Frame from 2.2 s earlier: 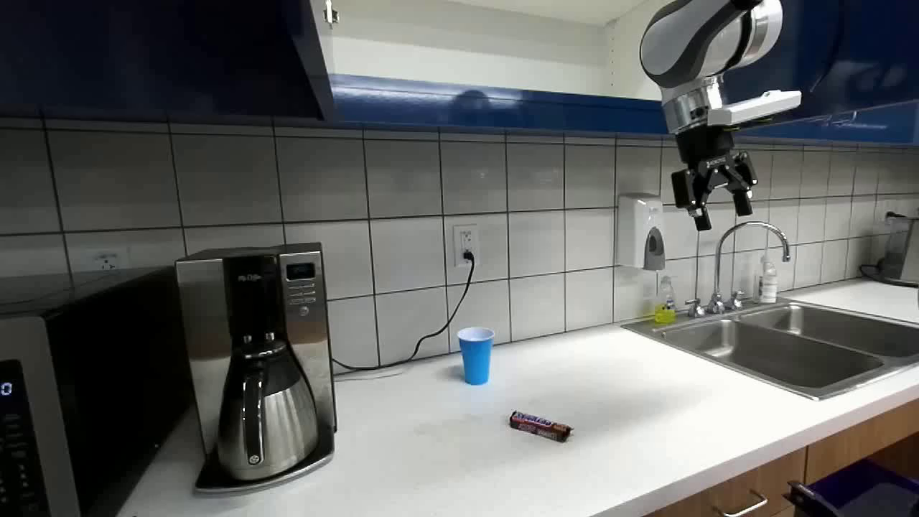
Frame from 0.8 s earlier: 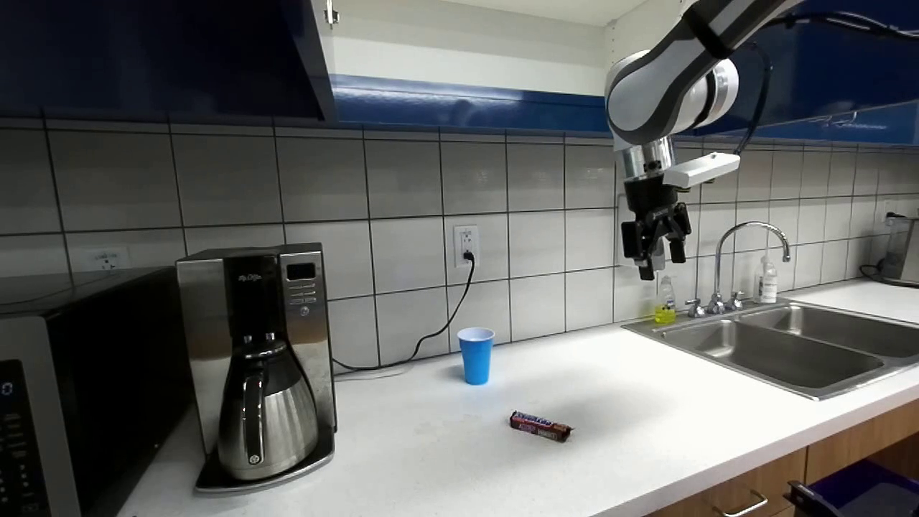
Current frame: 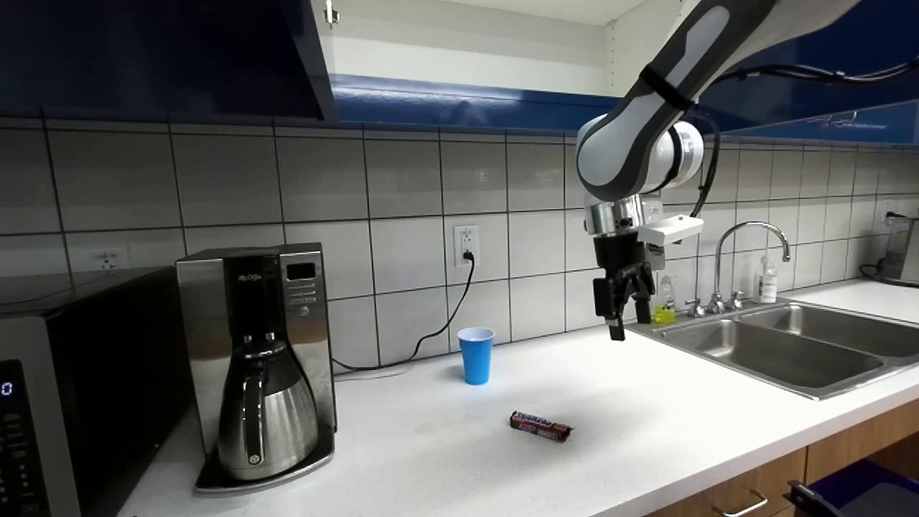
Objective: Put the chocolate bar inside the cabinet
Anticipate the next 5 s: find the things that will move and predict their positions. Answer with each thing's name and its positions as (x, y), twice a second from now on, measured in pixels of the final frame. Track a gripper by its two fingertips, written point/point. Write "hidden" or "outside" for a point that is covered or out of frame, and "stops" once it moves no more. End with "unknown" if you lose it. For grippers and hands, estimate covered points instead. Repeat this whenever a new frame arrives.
gripper: (642, 324)/(621, 340) (636, 358)/(619, 378) (627, 387)/(612, 410) (605, 389)/(589, 412) (593, 382)/(576, 403) (593, 382)/(576, 403) (580, 389)/(563, 410) (564, 400)/(547, 423) (554, 404)/(537, 427) (557, 412)/(540, 436) (556, 412)/(539, 436)

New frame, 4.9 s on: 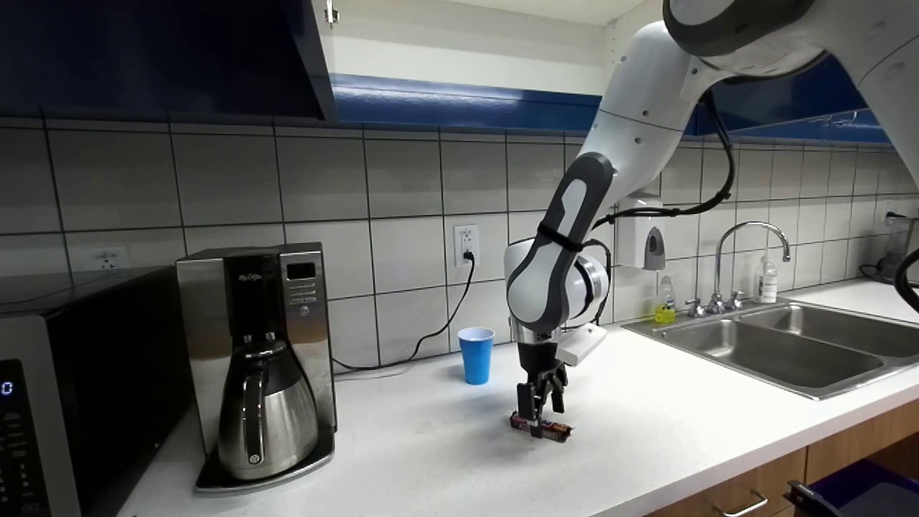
Snickers chocolate bar: (540, 427) (540, 427) (540, 427) (538, 428) (534, 421) (534, 408) (549, 398) (572, 390) (573, 345) (569, 289) (571, 242)
gripper: (557, 412)/(539, 436) (556, 412)/(539, 435) (554, 423)/(543, 438) (551, 431)/(545, 440) (545, 428)/(539, 436) (543, 409)/(537, 417) (560, 407)/(553, 415) (587, 404)/(579, 411) (583, 352)/(573, 358) (581, 297)/(569, 301) (581, 255)/(569, 258)

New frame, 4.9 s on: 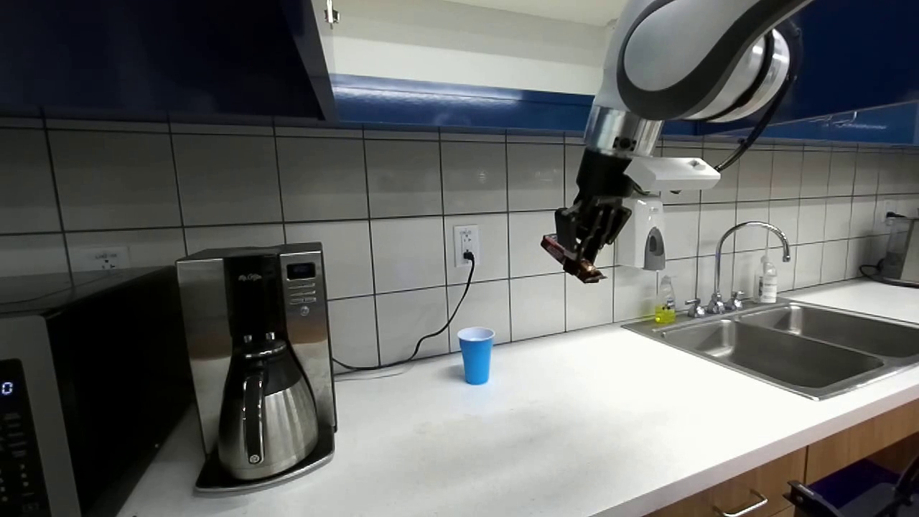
Snickers chocolate bar: (572, 258) (567, 197) (556, 144) (539, 111) (527, 89) (525, 63) (520, 46) (517, 41) (516, 48) (508, 67) (504, 80)
gripper: (582, 268)/(570, 272) (577, 206)/(563, 207) (565, 154)/(551, 154) (547, 122)/(533, 121) (535, 100)/(520, 97) (532, 73)/(518, 69) (528, 56)/(513, 52) (523, 52)/(509, 48) (522, 58)/(509, 54) (514, 77)/(501, 74) (509, 91)/(497, 88)

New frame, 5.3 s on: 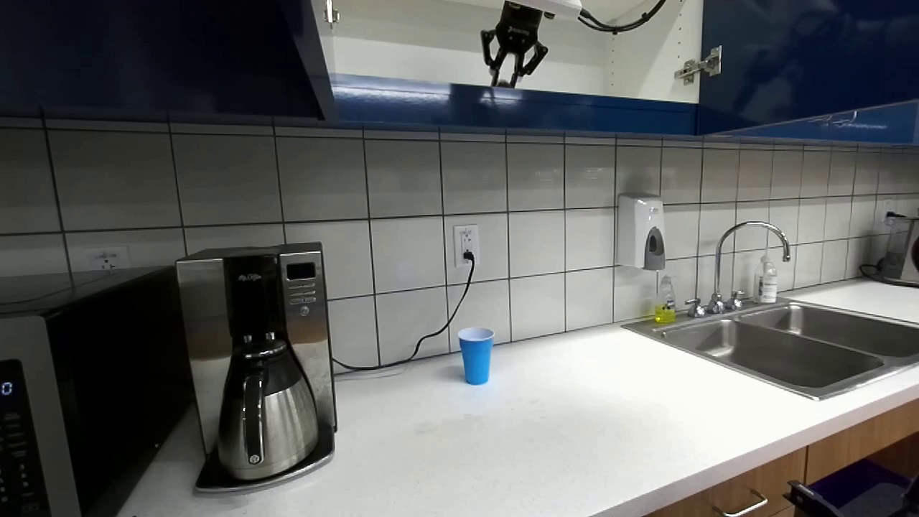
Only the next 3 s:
gripper: (510, 93)/(494, 90) (521, 94)/(484, 87) (526, 90)/(487, 82) (538, 77)/(499, 69) (551, 77)/(509, 69) (572, 107)/(529, 103) (603, 187)/(566, 191)

